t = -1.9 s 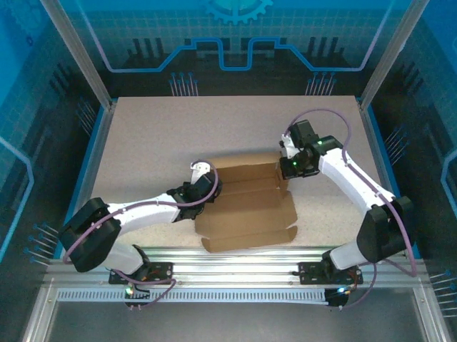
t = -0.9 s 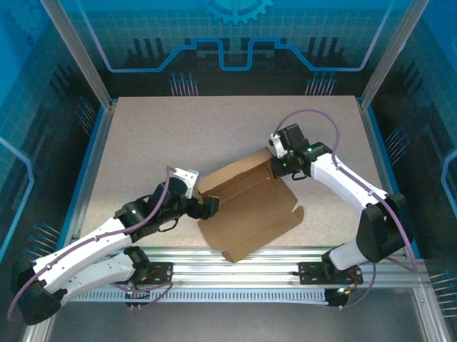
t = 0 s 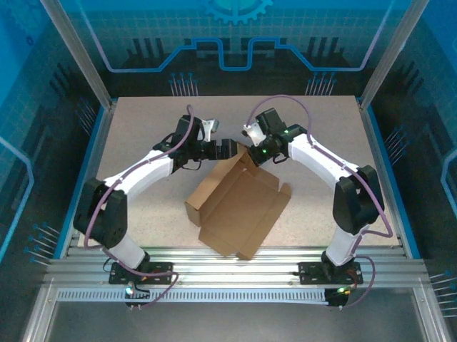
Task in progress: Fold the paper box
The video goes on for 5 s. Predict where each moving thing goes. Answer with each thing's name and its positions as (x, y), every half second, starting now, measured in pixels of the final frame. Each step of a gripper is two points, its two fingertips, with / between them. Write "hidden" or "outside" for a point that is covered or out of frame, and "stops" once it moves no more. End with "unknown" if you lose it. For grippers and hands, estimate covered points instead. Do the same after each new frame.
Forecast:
brown cardboard box: (236, 202) (234, 204) (235, 205) (235, 206) (234, 207) (234, 207) (233, 207) (232, 207) (228, 207) stops
robot's left gripper: (217, 150)/(236, 149) (223, 146)/(241, 143) (225, 146)/(242, 142) (224, 146)/(241, 143) (225, 147)/(241, 144) (226, 147)/(242, 144) (231, 148)/(246, 145) (238, 151)/(251, 149) (238, 152)/(250, 149) (235, 151)/(248, 148) (236, 148)/(250, 147)
robot's right gripper: (252, 156)/(253, 156) (249, 158)/(250, 158) (248, 159)/(249, 158) (245, 160)/(250, 156) (253, 151)/(274, 141) (263, 164)/(276, 160) (247, 170)/(257, 163) (238, 167)/(247, 160) (238, 161)/(242, 157) (239, 158)/(241, 156) (240, 177)/(253, 168)

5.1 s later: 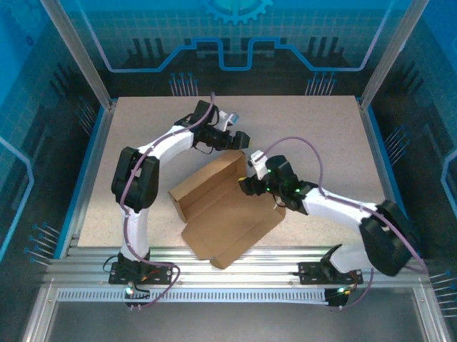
brown cardboard box: (226, 207) (226, 207) (226, 207) (226, 207) (229, 204) (242, 192) (248, 186) (248, 182) (244, 183) stops
robot's left gripper: (236, 147)/(250, 146) (224, 140)/(242, 146) (229, 144)/(247, 156) (234, 149)/(246, 158) (231, 144)/(241, 148) (207, 141)/(215, 137) (202, 155)/(207, 148) (203, 162)/(206, 155) (202, 165)/(205, 157) stops
robot's right gripper: (241, 180)/(256, 170) (258, 186)/(278, 178) (264, 201)/(282, 194) (265, 203)/(284, 196) (270, 199)/(289, 195) (281, 179)/(299, 178) (291, 166)/(308, 167) (297, 165)/(310, 167) (284, 173)/(298, 173) (274, 164)/(288, 160) (267, 173)/(279, 169)

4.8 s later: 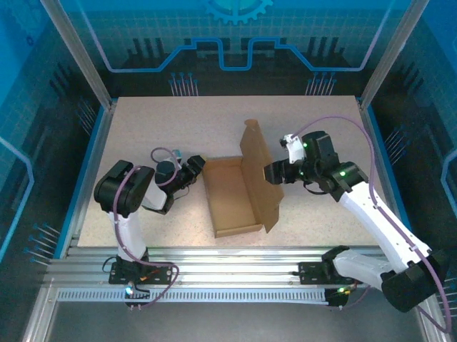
brown cardboard box: (243, 184) (243, 184) (247, 185) (243, 185) (243, 186) (243, 186) (245, 187) (247, 187) (250, 181) (253, 174) (254, 172)
robot's left gripper: (201, 166)/(205, 159) (202, 166)/(208, 157) (189, 135)/(203, 132) (203, 143)/(214, 149) (208, 142)/(215, 147) (215, 147)/(219, 151) (216, 149)/(220, 152) (215, 154)/(217, 156) (206, 161)/(209, 162) stops
robot's right gripper: (265, 171)/(280, 166) (268, 170)/(273, 168) (269, 162)/(270, 161) (263, 159)/(264, 159) (262, 161)/(263, 161) (265, 158)/(265, 157) (265, 157)/(265, 157) (259, 154)/(269, 147) (284, 167)/(300, 160) (297, 156)/(314, 150) (295, 143)/(308, 137)

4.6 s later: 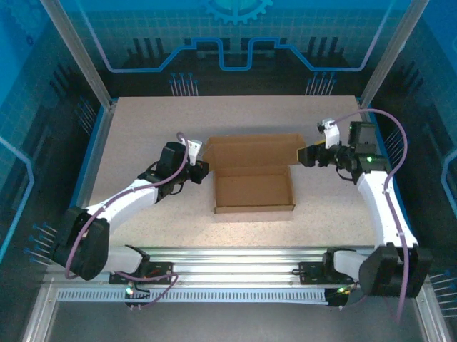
brown cardboard box: (253, 172) (254, 172) (254, 171) (254, 171) (255, 172) (256, 176) (259, 184) (260, 189) stops
robot's left gripper: (205, 165)/(208, 166) (206, 160)/(210, 162) (210, 152)/(215, 155) (211, 152)/(215, 154) (213, 153)/(216, 154) (216, 155)/(218, 155) (218, 167)/(221, 167) (219, 171)/(223, 171) (219, 172)/(223, 172) stops
robot's right gripper: (298, 152)/(313, 146) (295, 143)/(307, 137) (297, 146)/(305, 142) (297, 146)/(300, 145) (295, 149)/(296, 149) (296, 154)/(297, 154) (299, 162)/(299, 162) (299, 167)/(300, 167) (299, 169)/(300, 169) stops

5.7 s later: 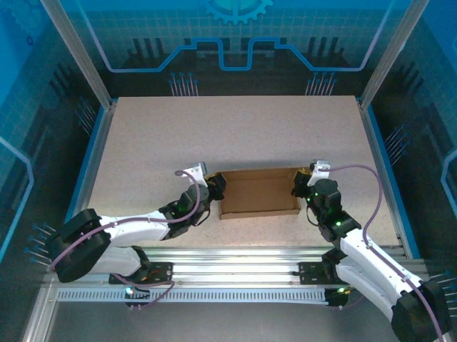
brown cardboard box: (259, 192) (259, 193) (258, 193) (256, 194) (254, 200) (251, 204) (250, 205) stops
robot's left gripper: (218, 175)/(222, 175) (218, 175)/(222, 175) (218, 175)/(222, 174) (215, 179)/(218, 179) (213, 181)/(216, 181) (213, 182)/(217, 182) (212, 182)/(214, 182) (211, 182)/(213, 182) (204, 189)/(212, 189) (187, 204)/(207, 207) (185, 197)/(208, 200)
robot's right gripper: (299, 171)/(299, 171) (298, 171)/(299, 171) (298, 171)/(299, 171) (295, 177)/(296, 177) (290, 194)/(297, 194) (284, 206)/(294, 205) (280, 211)/(292, 208) (289, 212)/(306, 208) (280, 200)/(292, 195) (259, 197)/(269, 194) (258, 204)/(268, 201)

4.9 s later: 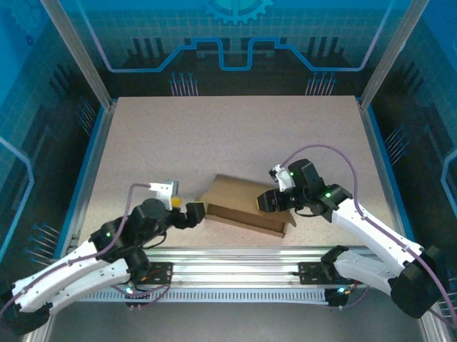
brown cardboard box: (248, 206) (245, 204) (241, 192) (241, 187) stops
robot's left gripper: (181, 201)/(203, 204) (204, 196)/(227, 198) (208, 194)/(229, 192) (198, 192)/(221, 191) (191, 192)/(214, 190) (198, 190)/(216, 187) (201, 191)/(215, 189) stops
robot's right gripper: (257, 202)/(267, 200) (257, 205)/(267, 202) (246, 188)/(256, 185) (251, 183)/(272, 178) (270, 194)/(293, 193) (275, 193)/(289, 194) (276, 194)/(285, 195) stops

